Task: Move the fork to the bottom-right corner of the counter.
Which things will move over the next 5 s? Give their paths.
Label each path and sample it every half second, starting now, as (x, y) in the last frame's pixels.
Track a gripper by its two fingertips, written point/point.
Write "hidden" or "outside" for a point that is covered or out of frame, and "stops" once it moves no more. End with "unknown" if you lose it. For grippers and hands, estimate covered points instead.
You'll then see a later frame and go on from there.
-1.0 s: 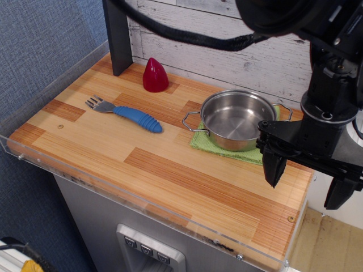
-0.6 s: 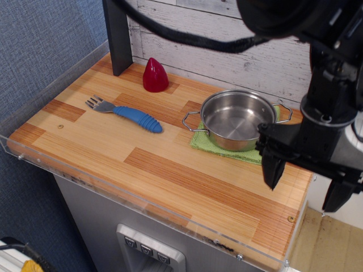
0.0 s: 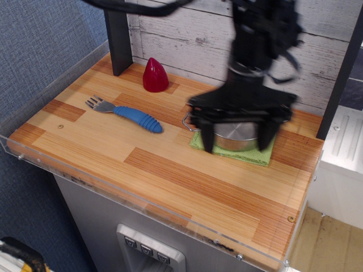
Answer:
fork with blue handle: (126, 114) (126, 114) (126, 114) (126, 114) (126, 114) (125, 114) (124, 113) (117, 108) (109, 102) (138, 114) (173, 139)
black robot gripper: (208, 152)/(262, 150) (167, 133)/(211, 121) (143, 117)/(182, 101) (128, 122)/(161, 103) (121, 132)/(149, 112) (123, 132)/(144, 115) (125, 127)/(138, 115) (117, 122)/(132, 110) (110, 118)/(125, 105) (136, 130)/(154, 117) (171, 158)/(189, 144)

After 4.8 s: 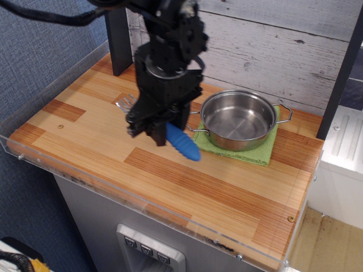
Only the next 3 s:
fork with blue handle: (163, 127) (189, 158) (210, 182) (223, 197) (225, 202) stops
black robot gripper: (161, 146)/(179, 132) (187, 178)/(206, 163) (209, 203)/(227, 187) (223, 218)/(241, 202) (226, 223)/(244, 207) (223, 225)/(247, 203) (216, 221)/(251, 194)

